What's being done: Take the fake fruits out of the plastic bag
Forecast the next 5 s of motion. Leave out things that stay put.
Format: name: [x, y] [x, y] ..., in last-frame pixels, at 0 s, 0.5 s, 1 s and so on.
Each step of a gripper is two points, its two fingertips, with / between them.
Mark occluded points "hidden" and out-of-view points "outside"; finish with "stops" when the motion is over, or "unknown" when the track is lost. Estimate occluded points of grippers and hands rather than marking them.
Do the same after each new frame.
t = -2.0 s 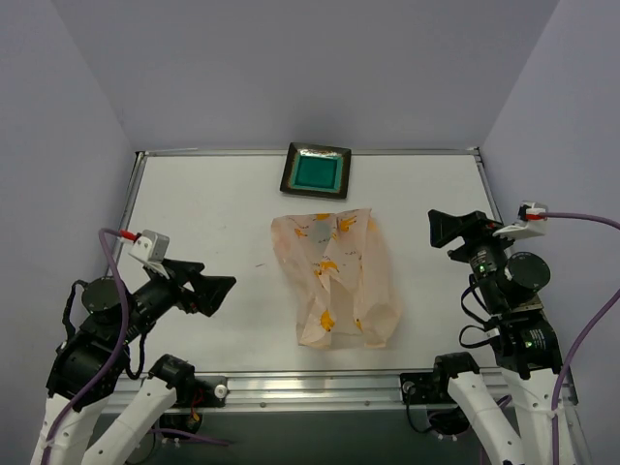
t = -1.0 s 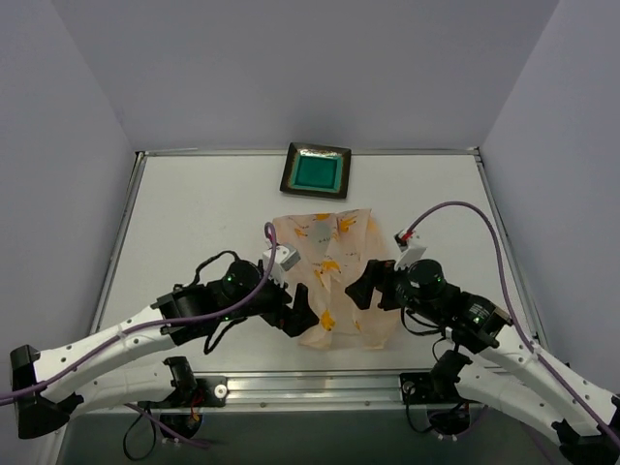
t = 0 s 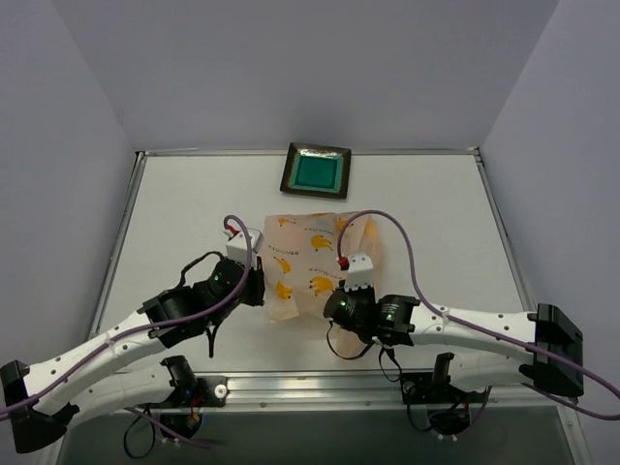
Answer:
banana-print plastic bag: [325, 274] [283, 274] [314, 279] [305, 286] [303, 284] [307, 273] [310, 274] [308, 272] stops
robot's left gripper: [268, 278]/[268, 278] [218, 269]/[218, 269] [245, 263]/[277, 271] [267, 252]/[298, 269] [278, 257]/[278, 257] [269, 286]/[269, 286] [277, 257]/[277, 257] [277, 251]/[277, 251] [268, 246]/[268, 246] [267, 243]/[267, 243] [260, 248]/[261, 248]
robot's right gripper: [349, 304]/[350, 304] [307, 280]/[307, 280] [370, 276]/[370, 276] [351, 287]/[351, 287] [351, 287]/[351, 287] [334, 231]/[334, 231] [360, 267]/[385, 266] [311, 251]/[311, 251] [305, 258]/[305, 258] [340, 297]/[340, 297] [300, 278]/[334, 269]

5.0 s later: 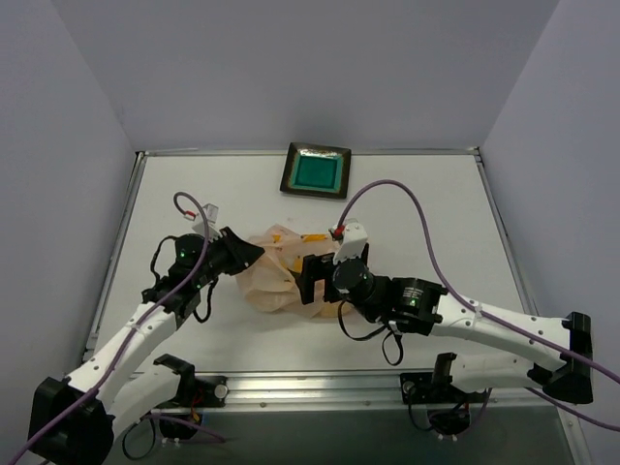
banana-print plastic bag: [305, 272] [305, 272] [312, 275] [288, 257] [304, 266] [303, 272] [299, 275] [304, 274] [305, 275] [309, 275] [314, 275]
red fruit bunch with green leaves: [303, 281] [303, 281] [303, 286] [291, 265] [302, 278] [304, 279] [303, 279] [303, 280] [303, 280] hidden [302, 280]
robot's left gripper: [261, 249]/[262, 248] [255, 246]/[255, 246] [255, 258]/[255, 258] [249, 283]/[249, 283] [254, 261]/[254, 261] [257, 273]/[257, 273] [260, 278]/[260, 278] [262, 273]/[262, 273] [260, 277]/[260, 277] stops
robot's right gripper: [300, 280]/[332, 271] [331, 266]/[348, 266] [350, 298]/[351, 298] [324, 234]/[324, 234] [355, 288]/[360, 289] [339, 275]/[346, 274] [324, 283]/[324, 283] [347, 294]/[380, 294] [327, 269]/[327, 269] [306, 279]/[306, 279] [320, 283]/[338, 280]

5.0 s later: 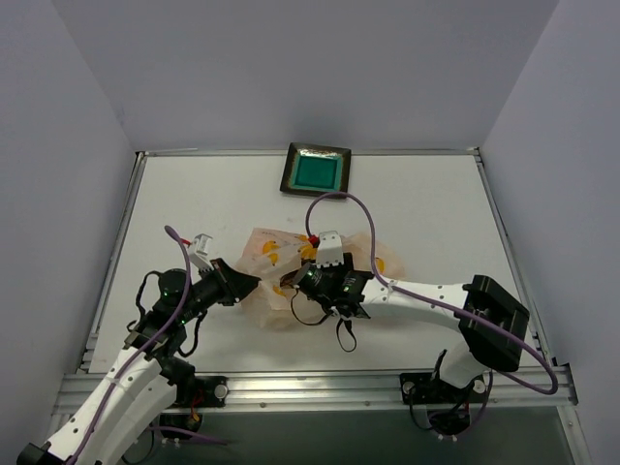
yellow-orange fake mango: hidden hidden hidden [316, 278] [309, 288] [296, 298] [279, 288] [274, 230] [311, 194] [320, 172] [323, 168]
red fruit bunch with green leaves: [302, 280] [303, 280] [307, 277] [307, 277] [306, 273] [306, 269] [306, 267] [307, 274] hidden hidden [313, 280]
robot's left gripper: [259, 278]/[259, 278] [260, 281]/[260, 281] [259, 288]/[259, 288] [260, 291]/[260, 291] [261, 286]/[261, 286] [264, 262]/[264, 262] [259, 261]/[259, 261] [258, 272]/[258, 272] [258, 292]/[258, 292] [257, 300]/[257, 300] [241, 287]/[261, 287]
robot's right gripper: [320, 283]/[340, 279] [323, 288]/[352, 284] [328, 276]/[348, 274] [320, 275]/[334, 273] [314, 299]/[327, 295] [296, 347]/[307, 336] [294, 324]/[305, 311] [281, 234]/[295, 226] [322, 196]/[335, 195] [316, 192]/[329, 191] [318, 184]/[330, 184]

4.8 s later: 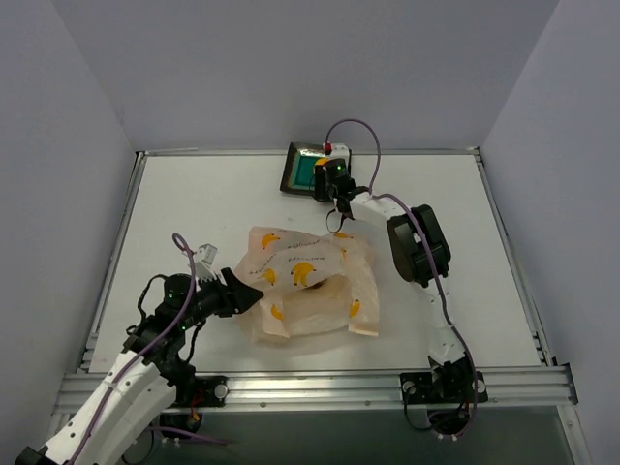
banana-print plastic bag: [308, 284] [310, 287] [309, 289] [309, 289] [308, 285] [306, 283] [303, 281] [302, 279] [305, 278] [301, 277] [298, 274]
red fruit bunch with green leaves: [313, 280] hidden hidden hidden hidden hidden [307, 278] [305, 277] [302, 280] [290, 290] [285, 301]
robot's left gripper: [252, 294]/[260, 293] [232, 299]/[255, 301] [228, 317]/[252, 322] [254, 332]/[280, 346] [259, 313]/[259, 313] [262, 301]/[262, 301] [262, 309]/[262, 309] [265, 312]/[265, 312] [266, 312]/[266, 312] [264, 299]/[264, 299] [252, 285]/[252, 285]
robot's right gripper: [319, 189]/[332, 188] [312, 182]/[337, 181] [326, 158]/[348, 158] [311, 199]/[332, 197] [291, 316]/[293, 313] [294, 290]/[299, 289] [278, 282]/[297, 281] [286, 273]/[298, 273] [296, 277]/[296, 277] [294, 295]/[295, 294] [304, 310]/[305, 310]

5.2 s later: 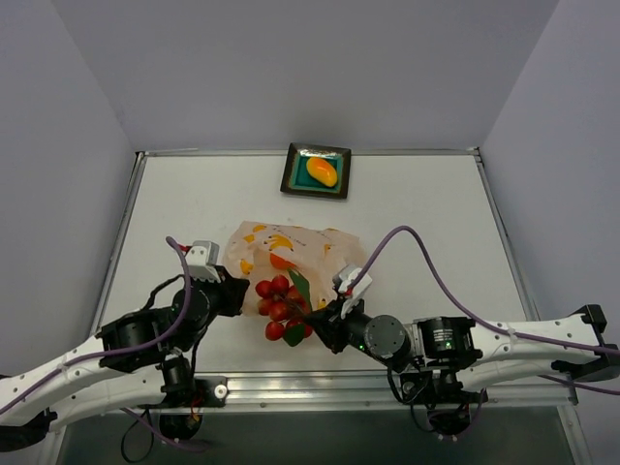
banana-print plastic bag: [296, 273] [295, 272] [295, 279] [279, 279] [276, 281] [283, 279] [287, 278] [290, 277] [297, 275] [301, 278] [299, 281]
red fruit bunch with green leaves: [285, 305] [274, 304] [322, 155] [325, 154] [327, 143] [333, 135] [318, 148] [313, 155] stops
round fake orange: [282, 259] [281, 260] hidden [270, 264] [268, 278] [268, 277] [268, 277] [268, 277] hidden [289, 281] hidden
robot's left gripper: [249, 281]/[249, 281] [254, 286]/[254, 286] [247, 302]/[247, 302] [202, 290]/[202, 290] [205, 290]/[205, 290] [226, 285]/[226, 285] [240, 287]/[240, 287] [245, 283]/[245, 283] [281, 279]/[281, 279] [281, 283]/[281, 283] [249, 293]/[249, 293]
robot's right gripper: [305, 318]/[306, 318] [302, 310]/[302, 309] [331, 165]/[331, 165] [333, 159]/[333, 159] [332, 150]/[332, 150] [340, 134]/[340, 134] [314, 147]/[317, 147] [307, 151]/[330, 153] [313, 167]/[313, 167] [291, 256]/[291, 256] [269, 293]/[269, 293]

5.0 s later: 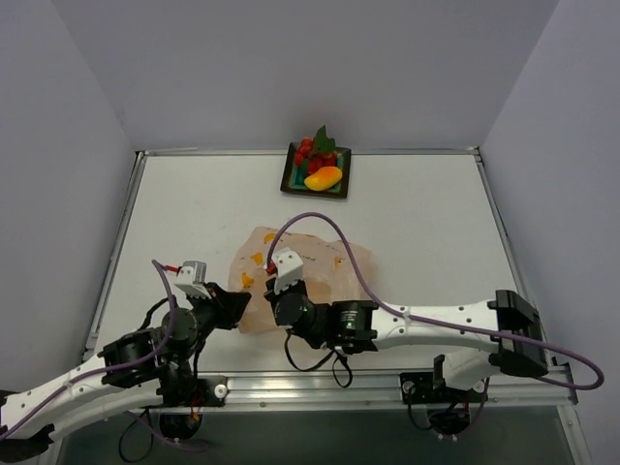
banana-print plastic bag: [298, 281] [298, 282] [293, 278] [288, 274] [287, 269] [270, 275] [255, 282] [259, 280] stops
round fake orange: hidden hidden hidden hidden [273, 291] [324, 176] [331, 177] [332, 168] [338, 163] [340, 164] [342, 167]
robot's left gripper: [250, 294]/[250, 294] [250, 302]/[250, 302] [254, 304]/[254, 304] [254, 305]/[254, 305] [225, 287]/[225, 287] [193, 285]/[193, 285] [185, 292]/[185, 292] [210, 296]/[210, 296] [216, 292]/[216, 292] [218, 292]/[218, 292] [224, 294]/[224, 294]
robot's right gripper: [270, 293]/[270, 293] [274, 277]/[303, 267] [273, 273]/[304, 264] [274, 270]/[297, 262] [261, 303]/[284, 284] [308, 177]/[337, 173] [323, 177]/[346, 177] [331, 152]/[352, 155] [331, 159]/[350, 164] [325, 154]/[349, 161] [330, 155]/[354, 163]

